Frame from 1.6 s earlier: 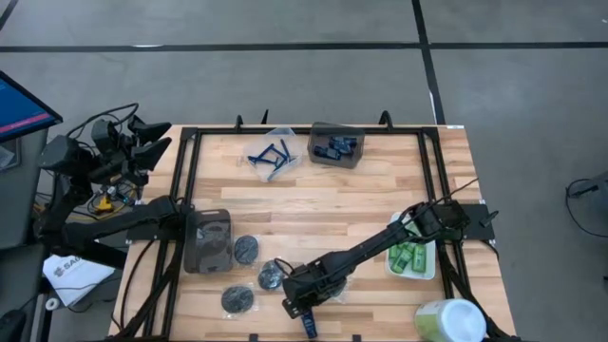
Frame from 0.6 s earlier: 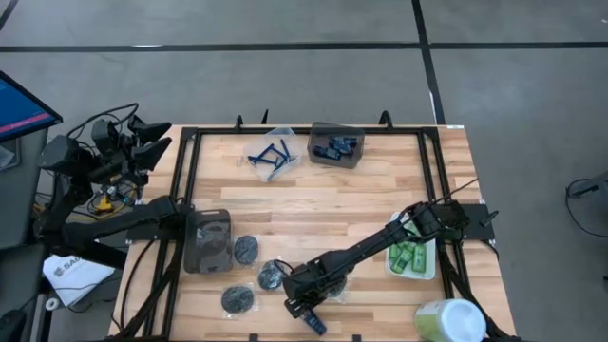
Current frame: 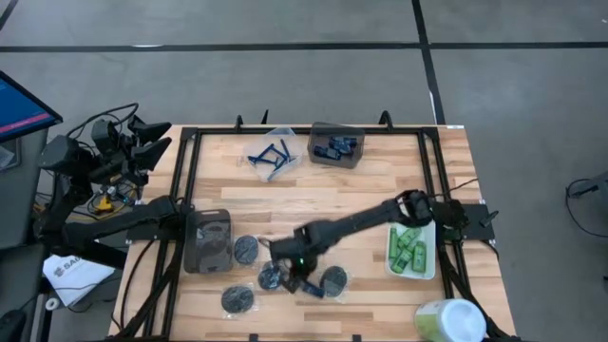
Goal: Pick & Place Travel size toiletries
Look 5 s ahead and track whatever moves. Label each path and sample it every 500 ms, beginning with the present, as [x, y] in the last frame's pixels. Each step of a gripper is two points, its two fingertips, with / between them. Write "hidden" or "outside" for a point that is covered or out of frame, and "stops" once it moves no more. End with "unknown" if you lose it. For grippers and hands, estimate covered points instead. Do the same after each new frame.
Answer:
dark blue toiletry tube: [310, 288] [314, 218] [319, 148] [325, 151] [327, 153] stops
robot's left gripper: [172, 124]/[172, 138] [172, 124]/[172, 138] [172, 124]/[172, 138] [171, 121]/[172, 134] [171, 121]/[172, 134] [177, 125]/[178, 138] [201, 129]/[204, 139] [228, 141]/[229, 151] [243, 165]/[240, 177] [265, 211]/[260, 224] [271, 213]/[268, 227]
robot's right gripper: [301, 279]/[301, 279] [300, 205]/[300, 205] [323, 140]/[323, 140] [328, 127]/[328, 127] [321, 132]/[328, 125] [356, 94]/[357, 92] [420, 125]/[420, 125] [409, 148]/[409, 148] [391, 168]/[391, 168] [383, 176]/[383, 176] [382, 182]/[382, 182]

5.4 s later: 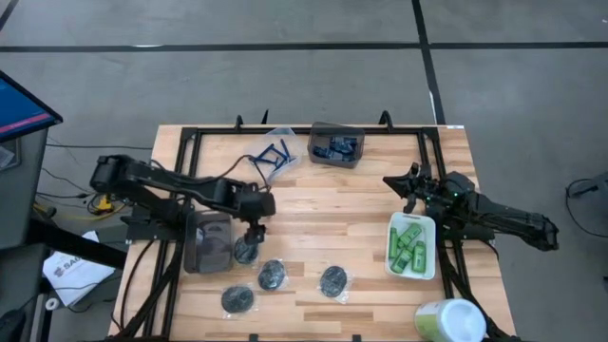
wrapped round black soap: [246, 250] [246, 250] [247, 250] [247, 245] [247, 244] [247, 244] [247, 243] [248, 242] [249, 241] [247, 237] [242, 229]
robot's left gripper: [265, 211]/[267, 229] [260, 225]/[261, 242] [259, 227]/[260, 242] [261, 235]/[261, 236] [269, 227]/[269, 227] [255, 230]/[254, 237] [255, 245]/[244, 263] [257, 250]/[247, 266] [258, 249]/[252, 259] [256, 253]/[256, 254] [253, 241]/[253, 241]

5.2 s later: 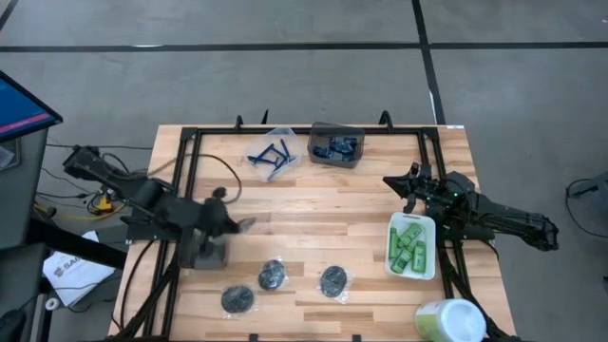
wrapped round black soap: [240, 226] [193, 239] [200, 242] [206, 247] stops
wrapped round black soap: [272, 275] [272, 275] [272, 275] [272, 275] [272, 275] [272, 275] [272, 275] [271, 275] [268, 274] [266, 271] [248, 259]
robot's left gripper: [242, 230]/[242, 230] [203, 242]/[203, 242] [205, 240]/[205, 240] [211, 242]/[210, 250] [251, 227]/[250, 242] [279, 245]/[276, 261] [281, 249]/[278, 264] [282, 254]/[279, 266] [278, 265]/[278, 265] [275, 259]/[275, 259] [255, 246]/[255, 246]

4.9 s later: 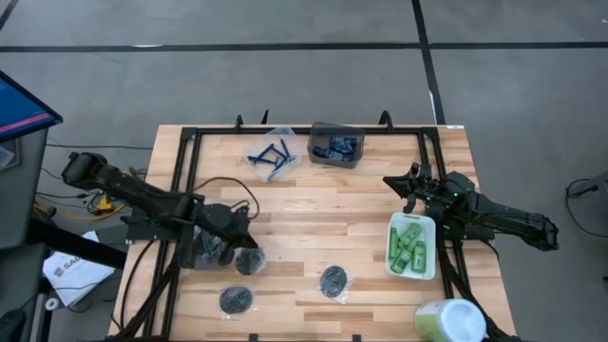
wrapped round black soap: [250, 260] [238, 255] [224, 256] [215, 256] [209, 254] [210, 249] [211, 245] stops
robot's left gripper: [258, 247]/[258, 247] [246, 240]/[246, 240] [232, 241]/[232, 241] [221, 240]/[221, 240] [215, 241]/[215, 241] [216, 233]/[216, 234] [222, 231]/[222, 239] [264, 211]/[263, 224] [311, 235]/[306, 258] [327, 252]/[321, 271] [341, 262]/[334, 281]

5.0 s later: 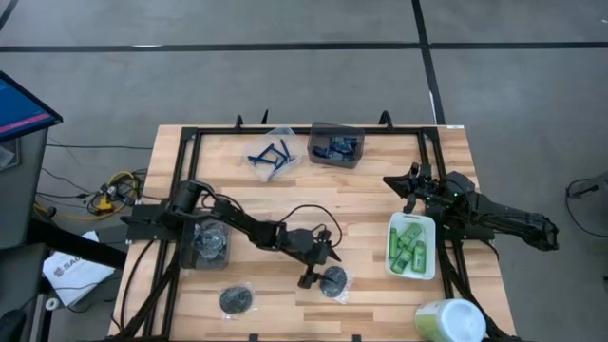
wrapped round black soap: [333, 281] [333, 282] [332, 282] [330, 279] [321, 263] [279, 241] [245, 233] [214, 249] [199, 259] [199, 256] [199, 254]
robot's left gripper: [341, 262]/[334, 281] [338, 268]/[332, 286] [334, 272]/[331, 281] [335, 270]/[334, 274] [325, 260]/[325, 260] [277, 237]/[277, 237] [241, 216]/[241, 216] [220, 239]/[220, 239] [205, 245]/[205, 245] [205, 236]/[205, 236] [207, 225]/[208, 227]

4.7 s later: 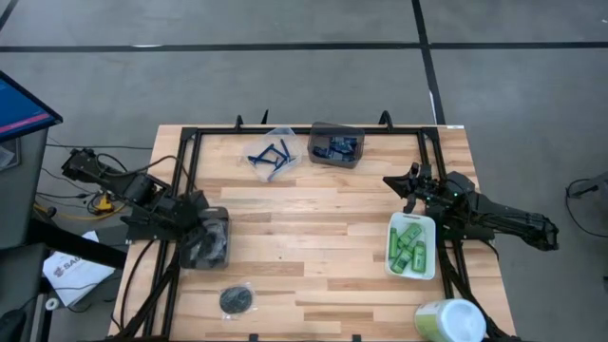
wrapped round black soap: [236, 300] [236, 300] [236, 300] [236, 300] [236, 300] [234, 301] [233, 301] [233, 301] [233, 302] [234, 301] [253, 290]
robot's left gripper: [206, 230]/[206, 230] [208, 223]/[210, 231] [243, 234]/[239, 250] [248, 272]/[239, 287] [260, 279]/[253, 293] [265, 271]/[263, 278] [254, 275]/[251, 281] [247, 272]/[242, 287] [243, 280]/[239, 293] [244, 287]/[243, 289] [260, 276]/[260, 276]

